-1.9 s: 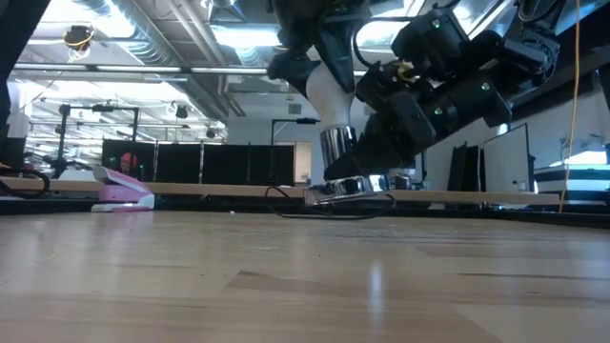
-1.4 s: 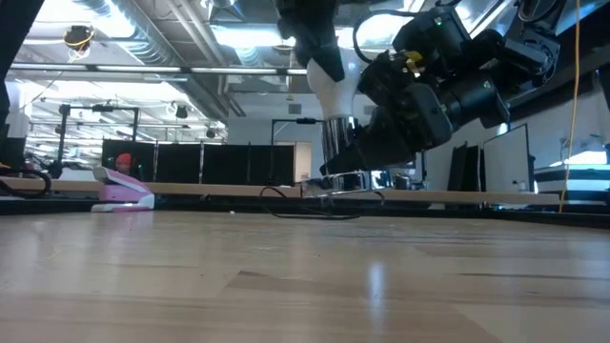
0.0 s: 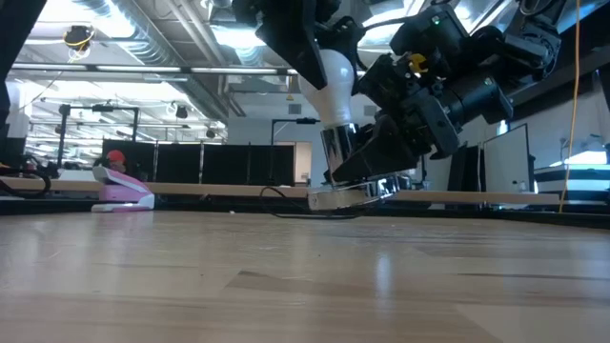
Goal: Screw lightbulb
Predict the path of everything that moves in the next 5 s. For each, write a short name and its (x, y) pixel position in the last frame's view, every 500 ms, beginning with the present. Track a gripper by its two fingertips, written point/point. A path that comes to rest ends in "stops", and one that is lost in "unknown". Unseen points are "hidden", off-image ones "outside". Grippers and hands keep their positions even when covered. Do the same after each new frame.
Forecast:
white lightbulb: (327, 86) (321, 71) (326, 87) (325, 96) (325, 101) (325, 102) (323, 104) (324, 104) (331, 111) (331, 116) (328, 105)
chrome lamp socket base: (348, 174) (337, 154) (338, 164) (341, 172) (343, 177) (343, 177) (343, 179) (343, 179) (348, 188) (351, 192) (346, 182)
robot's left gripper: (356, 100)/(328, 96) (352, 79)/(333, 67) (347, 84)/(336, 76) (317, 72)/(326, 57) (300, 94)/(333, 72) (305, 103)/(342, 78) (311, 110)/(340, 89) (322, 110)/(333, 95) (347, 115)/(325, 116) (354, 115)/(329, 118) (344, 69)/(333, 64)
robot's right gripper: (332, 176)/(326, 176) (323, 164)/(319, 165) (323, 172)/(322, 173) (325, 178)/(325, 179) (327, 183)/(328, 181) (328, 184)/(328, 182) (328, 184)/(328, 182) (326, 181)/(326, 180) (334, 193)/(331, 190) (335, 195)/(333, 192) (332, 188)/(330, 187)

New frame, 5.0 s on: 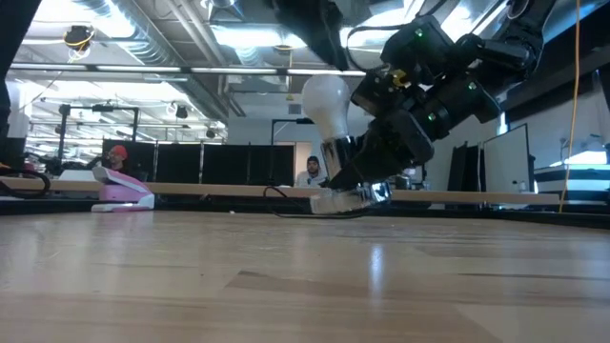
chrome lamp socket base: (346, 182) (349, 186) (349, 186) (349, 187) (351, 192) (351, 192) (347, 186) (348, 186) (350, 188) (353, 191) (353, 193)
robot's left gripper: (344, 69)/(333, 64) (302, 77)/(331, 54) (304, 92)/(344, 68) (306, 103)/(344, 85) (317, 103)/(331, 95) (339, 96)/(323, 99) (346, 93)/(332, 95) (319, 63)/(328, 47) (314, 93)/(342, 73) (310, 117)/(342, 97) (319, 117)/(326, 109)

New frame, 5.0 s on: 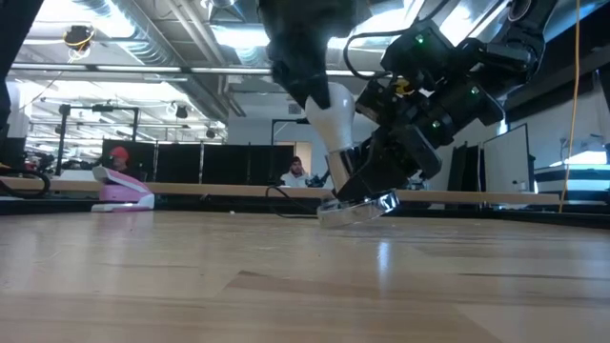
white lightbulb: (332, 114) (332, 120) (328, 113) (325, 109) (325, 109) (325, 110) (325, 111) (324, 109) stops
chrome lamp socket base: (353, 193) (355, 196) (349, 189) (347, 187) (348, 187) (348, 188) (348, 188) (347, 187) stops
robot's left gripper: (319, 117)/(326, 109) (340, 120)/(311, 129) (327, 103)/(297, 112) (318, 74)/(298, 78) (269, 25)/outside (289, 5)/outside (282, 36)/outside (279, 44)/outside (283, 92)/(315, 58) (301, 110)/(338, 74) (306, 116)/(342, 82)

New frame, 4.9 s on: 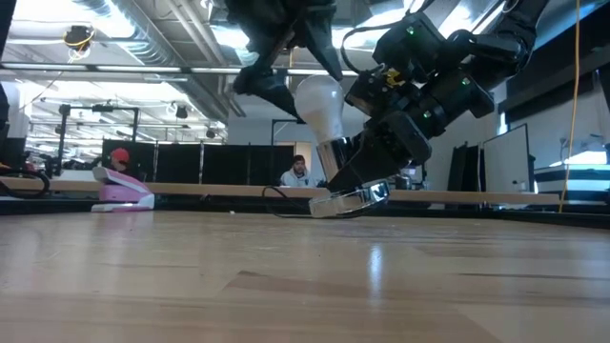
white lightbulb: (320, 107) (320, 107) (319, 102) (315, 96) (310, 97) (309, 95) (309, 97) (308, 98) (309, 100) (309, 102) (304, 103)
chrome lamp socket base: (343, 184) (343, 184) (343, 181) (344, 177) (343, 176) (338, 173) (336, 173) (336, 173) stops
robot's left gripper: (303, 115)/(339, 80) (312, 125)/(337, 101) (324, 114)/(322, 103) (337, 105)/(302, 123) (331, 107)/(294, 124) (334, 97)/(283, 122) (298, 36)/(291, 12) (285, 59)/(311, 16) (288, 114)/(326, 79) (305, 108)/(319, 88) (325, 92)/(287, 112)
robot's right gripper: (330, 189)/(328, 187) (330, 189)/(328, 187) (326, 177)/(320, 178) (332, 178)/(325, 182) (333, 179)/(326, 182) (329, 174)/(323, 178) (326, 180)/(323, 181) stops

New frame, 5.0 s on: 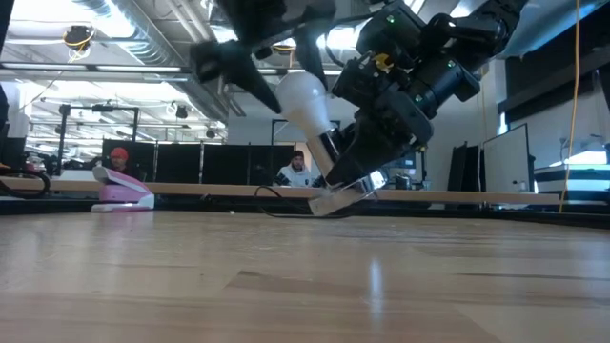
robot's left gripper: (325, 92)/(287, 112) (320, 92)/(279, 115) (325, 76)/(273, 106) (280, 39)/(291, 1) (274, 93)/(314, 52) (285, 121)/(322, 88) (307, 110)/(306, 102) (340, 80)/(305, 105) (335, 42)/(305, 67) (292, 26)/(298, 11) (286, 76)/(311, 47)

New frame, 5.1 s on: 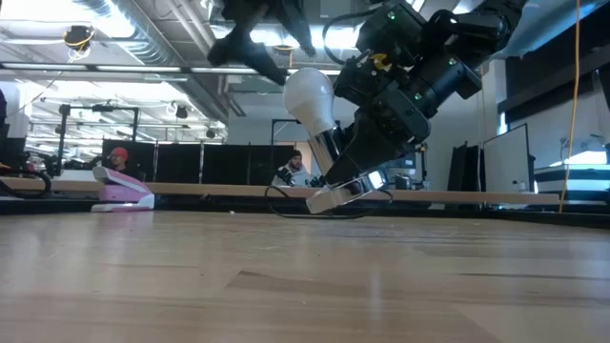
white lightbulb: (311, 100) (313, 106) (314, 110) (314, 110) (308, 97) (292, 112) (294, 118) (302, 119) (307, 120) (311, 121) (314, 122)
chrome lamp socket base: (338, 174) (341, 179) (343, 182) (342, 182) (332, 174) (309, 190) (303, 197) (301, 200) (305, 201) (309, 201) (312, 201)
robot's left gripper: (286, 83)/(312, 56) (297, 106)/(324, 83) (307, 102)/(313, 92) (326, 89)/(303, 102) (323, 14)/(311, 19) (263, 41)/(260, 30) (256, 112)/(258, 107) (252, 126)/(255, 118) (257, 178)/(261, 172) (286, 207)/(290, 207) (292, 200)/(296, 200)
robot's right gripper: (328, 182)/(325, 183) (331, 186)/(327, 186) (329, 185)/(326, 184) (329, 185)/(326, 185) (323, 177)/(320, 177) (293, 210)/(294, 208) (289, 210)/(291, 208) (299, 172)/(300, 174) (362, 116)/(350, 125) (370, 133)/(359, 142) (364, 189)/(356, 190)

